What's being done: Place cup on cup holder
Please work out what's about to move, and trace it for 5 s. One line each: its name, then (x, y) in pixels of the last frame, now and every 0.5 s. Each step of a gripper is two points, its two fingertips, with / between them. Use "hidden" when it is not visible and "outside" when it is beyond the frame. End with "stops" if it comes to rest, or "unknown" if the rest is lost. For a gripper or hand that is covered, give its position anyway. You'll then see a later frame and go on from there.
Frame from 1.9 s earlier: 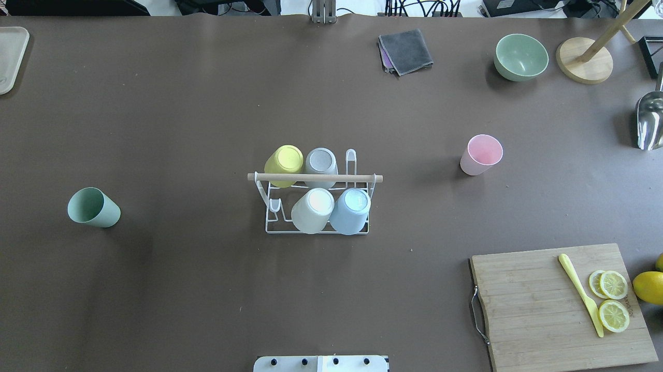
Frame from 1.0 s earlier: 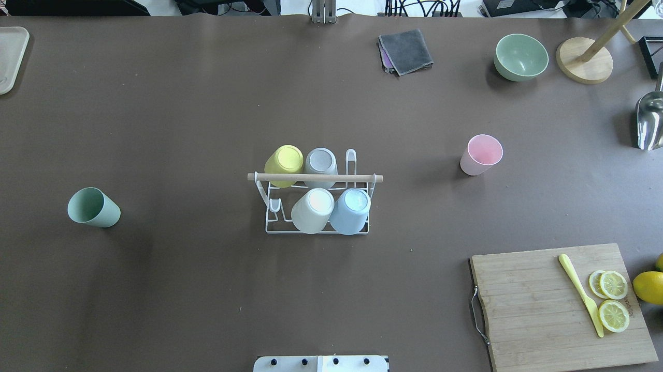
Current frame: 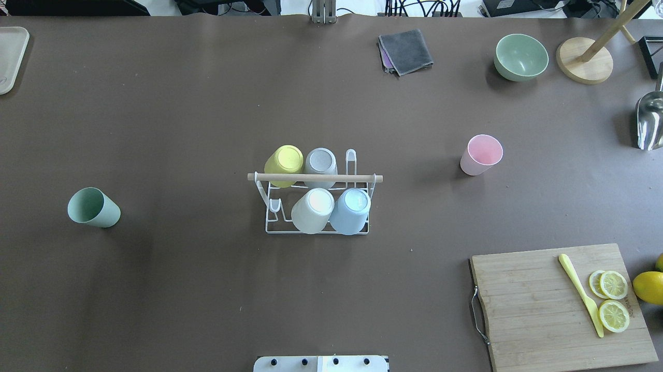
robot's left gripper: outside outside outside outside outside outside outside outside/(15, 119) outside/(40, 129) (35, 153)/(76, 155) (55, 158)/(95, 160)
robot's right gripper: outside outside outside outside outside outside (639, 156)/outside (592, 148)/(626, 119) (558, 145)/(589, 117) (530, 145)/(559, 118) (488, 133)/(515, 109)

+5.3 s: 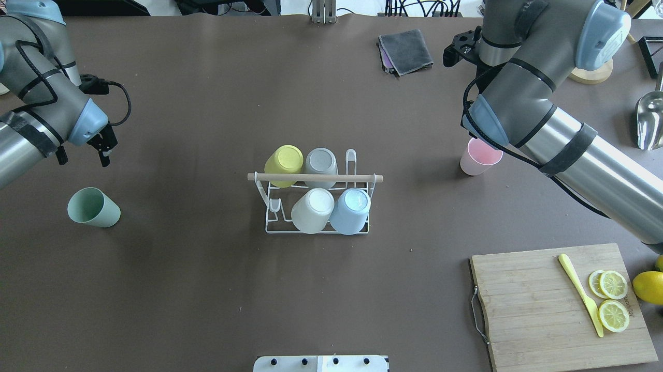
robot's left gripper: (65, 163)/(104, 165) (74, 174)/(113, 175) (79, 183)/(118, 183) (80, 190)/(118, 190) (78, 193)/(117, 193) (80, 195)/(118, 194) (84, 200)/(123, 198) (83, 206)/(122, 204) (80, 209)/(120, 207) stops
robot's right gripper: (474, 136)/(501, 112) (453, 138)/(479, 116) (442, 145)/(463, 120) (442, 158)/(458, 131) (446, 169)/(458, 140) (455, 174)/(463, 143) (460, 178)/(466, 147) (468, 176)/(471, 144) (473, 176)/(474, 144) (477, 177)/(477, 145) (479, 177)/(479, 146)

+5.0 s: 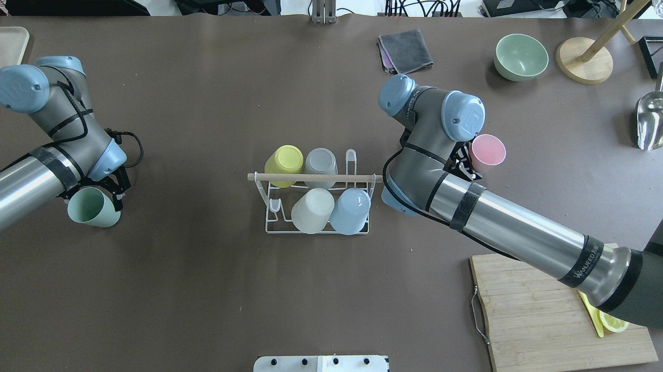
green cup: (94, 208) (87, 206) (79, 204) (86, 188) (106, 158) (127, 128) (195, 109) (242, 103) (259, 101) (268, 124) (270, 173)
pink cup: (485, 155) (487, 155) (490, 154) (492, 154) (495, 153) (498, 153) (500, 152) (501, 151) (508, 140) (527, 125) hidden
robot's left gripper: (79, 213)/(118, 210) (83, 218)/(111, 215) (74, 217)/(103, 217) (63, 193)/(91, 200) (50, 146)/(74, 164) (114, 114)/(134, 134) (199, 96)/(216, 117) (247, 86)/(262, 111) (267, 85)/(283, 111) (273, 109)/(293, 135) (267, 154)/(289, 179)
robot's right gripper: (479, 177)/(479, 146) (481, 178)/(482, 146) (484, 177)/(484, 146) (487, 176)/(488, 145) (489, 175)/(490, 143) (491, 175)/(492, 143) (495, 175)/(496, 145) (496, 173)/(497, 150) (502, 164)/(503, 140) (514, 145)/(516, 120) (543, 133)/(552, 108)

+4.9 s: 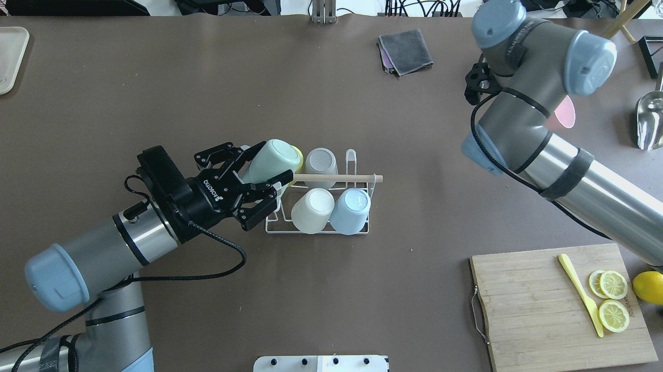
green cup: (270, 167) (272, 181) (279, 187) (281, 188) (281, 190) (282, 187) (281, 188) (280, 189) (280, 189) (279, 191) (276, 194)
pink cup: (554, 114) hidden (569, 110) (554, 106) (544, 97) (537, 90) (516, 89) (473, 98) (426, 111) (406, 113) (384, 120)
robot's left gripper: (268, 147)/(291, 173) (268, 164)/(291, 189) (276, 169)/(299, 193) (279, 170)/(301, 194) (279, 172)/(301, 196) (281, 169)/(303, 193) (280, 169)/(301, 194) (278, 171)/(299, 194) (278, 171)/(299, 194) (276, 172)/(298, 195) (274, 176)/(295, 200)
robot's right gripper: (536, 136)/(543, 110) (545, 125)/(557, 100) (548, 128)/(555, 105) (539, 127)/(539, 101) (530, 115)/(528, 88) (520, 107)/(520, 78) (510, 97)/(515, 68) (446, 112)/(454, 84) (402, 120)/(409, 92) (381, 117)/(386, 90) (364, 128)/(366, 101)

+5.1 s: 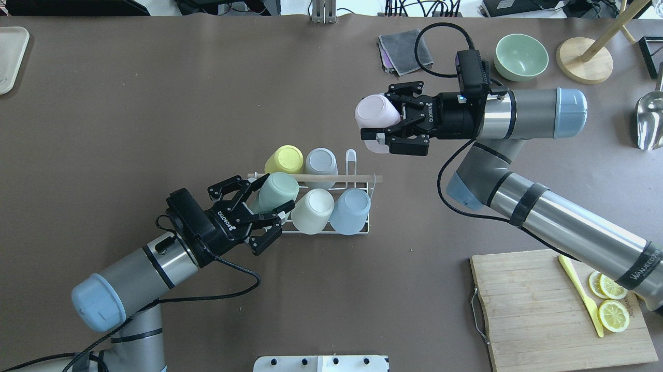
green cup: (276, 195) (275, 202) (275, 209) stops
pink cup: (378, 122) (363, 133) (348, 144) (348, 145) (348, 145) (348, 145) (348, 145) (349, 149) (351, 158) stops
robot's left gripper: (272, 178)/(292, 201) (261, 177)/(289, 210) (249, 164)/(278, 197) (231, 132)/(262, 165) (206, 106)/(240, 134) (176, 86)/(213, 105) (81, 92)/(123, 104) (4, 123)/(51, 134) outside outside outside
robot's right gripper: (358, 131)/(360, 104) (341, 134)/(343, 107) (330, 154)/(332, 127) (329, 155)/(331, 129) (329, 154)/(331, 127) (330, 155)/(332, 128) (330, 155)/(332, 129) (333, 158)/(335, 126) (335, 160)/(337, 124) (337, 155)/(340, 120) (355, 125)/(359, 93)

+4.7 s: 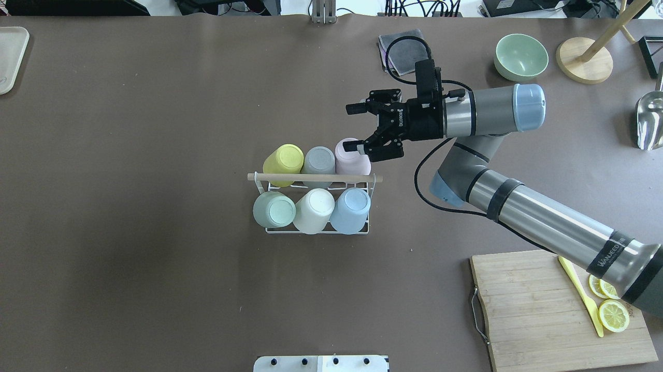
robot's right gripper: (342, 145)/(345, 110) (368, 110)/(374, 81) (387, 78)/(403, 60) (406, 59)/(434, 47) (430, 65)/(463, 56) (459, 70)/(494, 68) (523, 101)/(562, 104) (619, 108)/(660, 118) outside outside outside

